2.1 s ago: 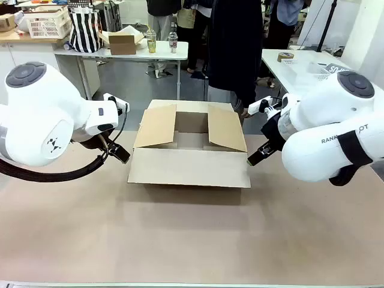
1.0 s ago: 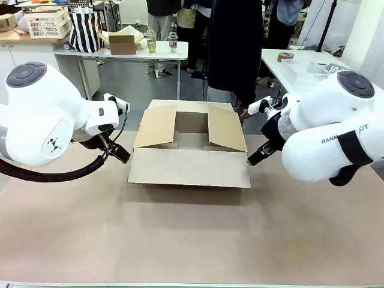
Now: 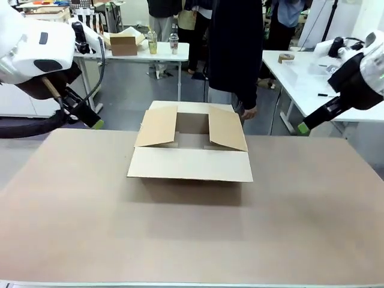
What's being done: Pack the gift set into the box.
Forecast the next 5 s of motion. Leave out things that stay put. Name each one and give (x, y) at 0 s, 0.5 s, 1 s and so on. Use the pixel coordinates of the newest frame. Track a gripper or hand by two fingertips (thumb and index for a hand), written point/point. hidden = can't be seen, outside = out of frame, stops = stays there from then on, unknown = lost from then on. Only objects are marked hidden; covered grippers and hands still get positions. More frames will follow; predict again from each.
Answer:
hand on the left: (250, 116)/(242, 118) (247, 115)/(239, 116) (264, 101)/(257, 106) (327, 76)/(326, 81) outside outside (335, 56)/(337, 59) (307, 72)/(312, 75) (320, 67)/(325, 70) (336, 58)/(341, 61) (338, 55)/(342, 59)
robot's left gripper: (97, 126)/(74, 104) (95, 143)/(74, 122) (90, 126)/(87, 120) (79, 98)/(82, 112) (74, 101)/(81, 113) (126, 100)/(108, 105) (169, 128)/(142, 123) (172, 125)/(145, 121) (184, 130)/(157, 124) (182, 134)/(157, 124) (175, 132)/(151, 121)
robot's right gripper: (325, 117)/(301, 129) (319, 125)/(297, 135) (307, 114)/(302, 98) (301, 103)/(312, 72) (306, 101)/(316, 70) stops

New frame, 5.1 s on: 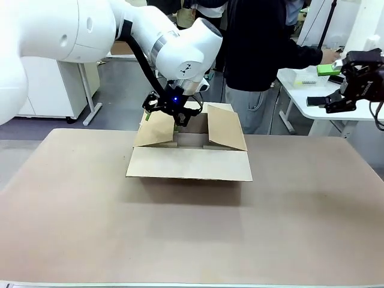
small white case: (318, 68) (318, 68) (318, 68) (318, 68) (318, 68) (317, 61) (306, 44) (312, 55) (317, 69) (314, 77) (314, 77)
hand on the left: (338, 55)/(343, 59) (320, 62)/(324, 66) (311, 69)/(315, 73) (317, 68)/(317, 75) (293, 84)/(291, 90) (291, 79)/(289, 85) (304, 54)/(306, 59) (314, 51)/(317, 56) (326, 62)/(328, 67) (335, 66)/(340, 71) (344, 66)/(354, 71)
hand on the right: outside outside outside outside (310, 58)/(317, 60) (312, 56)/(318, 57) (298, 37)/(306, 36) outside outside outside outside
robot's left gripper: (172, 132)/(149, 120) (171, 129)/(147, 117) (166, 114)/(142, 103) (145, 103)/(118, 93) (118, 109)/(89, 105) (115, 128)/(88, 131) (123, 124)/(103, 134) (121, 125)/(99, 132) stops
robot's right gripper: (307, 102)/(317, 71) (307, 102)/(317, 71) (307, 102)/(317, 71) (307, 102)/(317, 71) (307, 102)/(317, 71) (307, 102)/(317, 71) (307, 102)/(317, 71) (307, 102)/(317, 71) (241, 93)/(227, 77) (228, 89)/(211, 77) (227, 88)/(209, 78)

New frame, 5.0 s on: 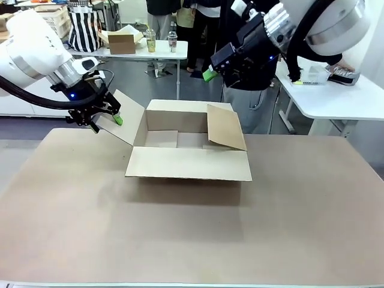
gray zippered pouch: (343, 75) (349, 74) hidden hidden hidden hidden (307, 68) hidden hidden hidden hidden
hand on the left: (344, 66)/(354, 71) (344, 68)/(355, 71) outside outside outside outside outside outside outside outside (283, 52)/(282, 58)
robot's right gripper: (227, 88)/(209, 78) (229, 109)/(205, 105) (225, 116)/(198, 117) (221, 124)/(196, 131) (234, 121)/(211, 131) (250, 106)/(225, 117) (274, 108)/(247, 117) (276, 128)/(248, 123) (275, 138)/(251, 126) stops

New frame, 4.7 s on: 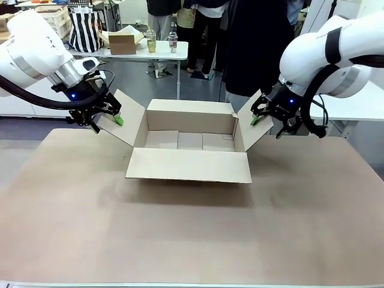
white plastic basket: hidden hidden (277, 71) (248, 77) (213, 75) (188, 115) (191, 133) (190, 136) stops
gray zippered pouch: hidden hidden (276, 67) (245, 70) (211, 68) (192, 109) (193, 134) (194, 137) stops
small white case: hidden hidden (277, 80) (242, 81) (197, 80) (169, 119) (173, 143) (173, 146) stops
hand on the left: outside (283, 52)/(282, 58) (274, 71)/(270, 78) (224, 70)/(220, 78) (176, 65)/(173, 73) (150, 101)/(142, 107) (153, 126)/(146, 133) (154, 130)/(146, 140) (165, 106)/(159, 113) outside outside
hand on the right: outside outside outside (266, 65)/(271, 70) (242, 68)/(250, 71) (229, 106)/(237, 112) (226, 125)/(235, 135) (223, 128)/(234, 137) outside (235, 110)/(239, 114) outside

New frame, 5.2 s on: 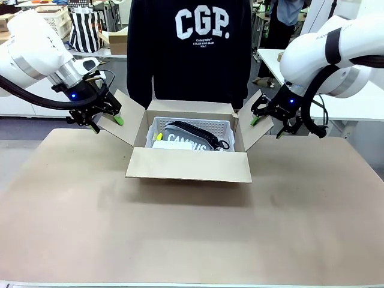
hand on the left: outside outside outside outside outside outside outside (151, 114)/(142, 121) (152, 115)/(139, 127) (161, 135)/(133, 150) (164, 134)/(143, 149)
hand on the right: outside outside outside outside (245, 125)/(251, 133) (242, 121)/(246, 129) (238, 118)/(241, 124) (234, 115)/(239, 122) (225, 113)/(236, 124) (205, 112)/(209, 124) (201, 112)/(204, 124)
robot's left gripper: (121, 125)/(100, 132) (121, 125)/(100, 132) (126, 102)/(107, 112) (73, 22)/(81, 50) (59, 21)/(73, 51) stops
robot's right gripper: (276, 138)/(253, 125) (276, 138)/(253, 125) (280, 122)/(256, 108) (329, 91)/(331, 56) (346, 107)/(356, 70) (347, 103)/(357, 65) stops

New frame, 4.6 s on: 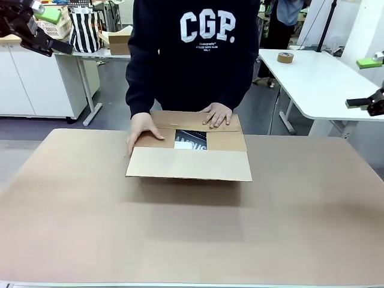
brown cardboard box: (190, 145) (190, 144) (191, 144) (194, 147) (195, 158) (194, 173) (195, 177) stops
hand on the left: (163, 139)/(131, 155) (164, 133)/(145, 148) (167, 125)/(155, 139) (174, 116)/(157, 126) (176, 120)/(157, 128) (175, 133)/(155, 139) (175, 136)/(154, 142) stops
hand on the right: (200, 112)/(204, 124) (202, 112)/(204, 124) (205, 116)/(208, 126) (211, 126)/(219, 132) (212, 130)/(223, 135) (211, 130)/(223, 135) (211, 133)/(224, 138) stops
robot's left gripper: (61, 19)/(74, 49) (61, 19)/(74, 49) (61, 19)/(74, 49) (61, 19)/(74, 49) (61, 19)/(74, 49) (61, 19)/(74, 49) (61, 19)/(74, 49) (61, 19)/(74, 49) (70, 29)/(81, 53) (130, 78)/(136, 68) (142, 88)/(152, 76)
robot's right gripper: (348, 103)/(358, 65) (348, 103)/(358, 65) (348, 103)/(358, 65) (348, 103)/(358, 65) (348, 103)/(358, 65) (348, 103)/(358, 65) (348, 103)/(358, 65) (348, 103)/(358, 65) (342, 102)/(351, 65) (274, 79)/(272, 66) (243, 92)/(233, 103)

